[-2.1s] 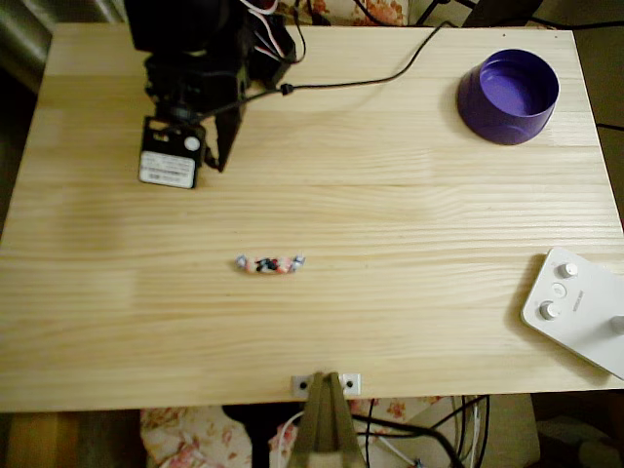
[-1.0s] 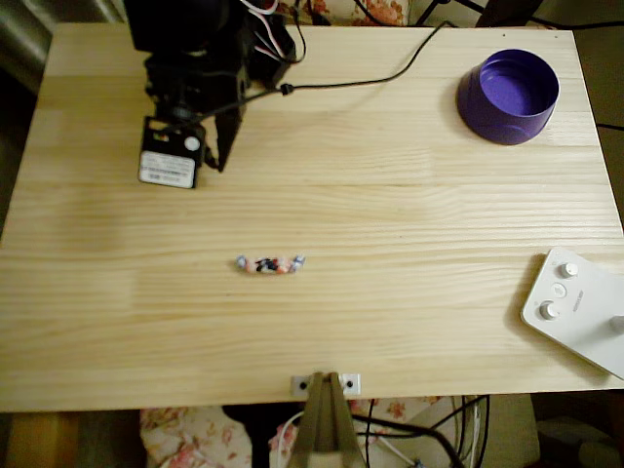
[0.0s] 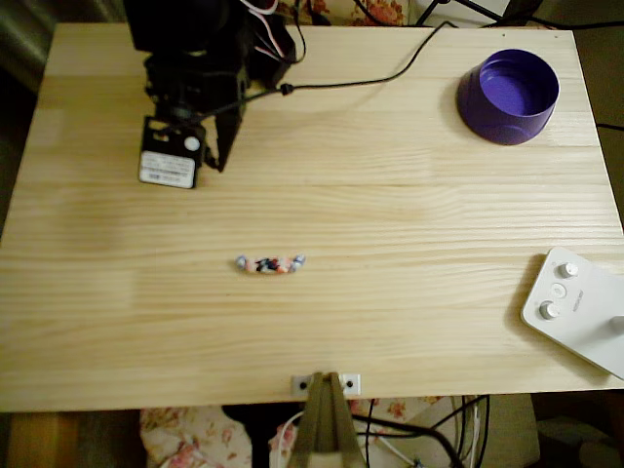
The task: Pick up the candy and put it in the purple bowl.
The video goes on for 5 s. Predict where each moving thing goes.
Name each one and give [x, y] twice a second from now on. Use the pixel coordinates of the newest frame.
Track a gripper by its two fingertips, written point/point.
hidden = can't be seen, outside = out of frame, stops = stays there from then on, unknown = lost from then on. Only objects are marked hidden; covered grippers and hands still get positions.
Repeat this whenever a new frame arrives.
gripper: [220, 170]/[220, 170] [220, 170]/[220, 170] [222, 170]/[222, 170] [225, 170]/[225, 170] [222, 169]/[222, 169] [198, 168]/[198, 168] [191, 201]/[191, 201] [221, 235]/[220, 235] [253, 235]/[253, 235] [274, 226]/[269, 245] [276, 232]/[264, 265]

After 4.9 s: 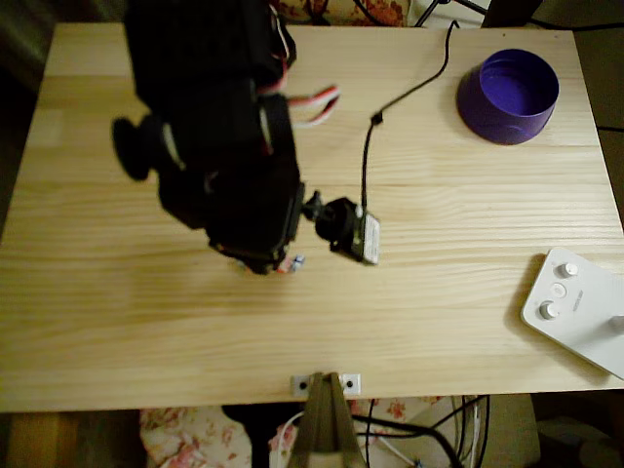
wrapped candy: [270, 264] [270, 264] [270, 264] [270, 264] [270, 264] [268, 263] [264, 259] [267, 229] [296, 158] [356, 82] hidden
gripper: [276, 227]/[265, 260] [272, 240]/[259, 272] [269, 251]/[256, 282] [267, 250]/[253, 280] [269, 252]/[255, 280] [269, 254]/[262, 267] [269, 249]/[264, 258] [270, 224]/[263, 234] [292, 154]/[285, 164] [349, 82]/[343, 93] [410, 14]/[408, 25]

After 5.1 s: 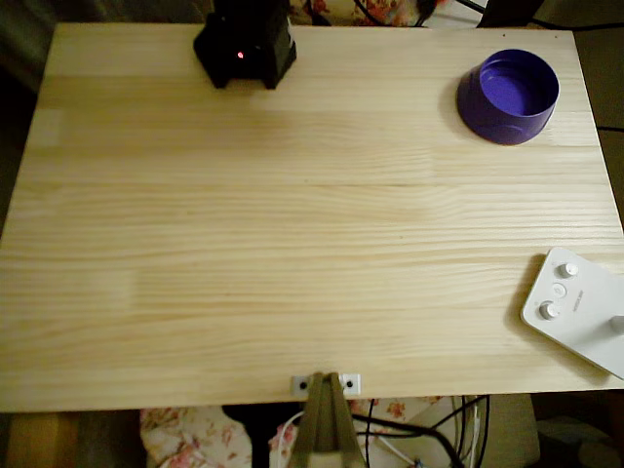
wrapped candy: hidden [479, 1] [509, 22] [523, 43] [530, 58] [527, 63] [520, 82] [513, 105] stops
gripper: [421, 3]/[420, 14] outside/[479, 0] [509, 17]/[510, 27] [526, 34]/[527, 44] [540, 50]/[541, 60] [532, 51]/[533, 60] [527, 58]/[530, 70] [510, 71]/[511, 79] [496, 68]/[496, 71] [414, 88]/[414, 88] [294, 133]/[294, 133]

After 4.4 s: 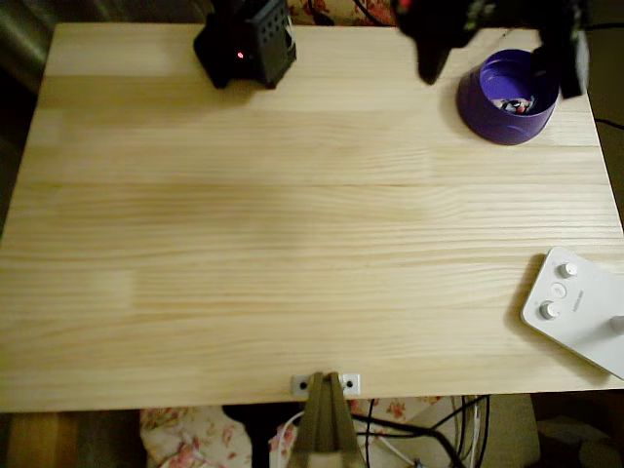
gripper: [430, 78]/[430, 78] [314, 128]/[314, 128] [228, 165]/[228, 165] [209, 176]/[209, 176] [212, 175]/[212, 175] stops

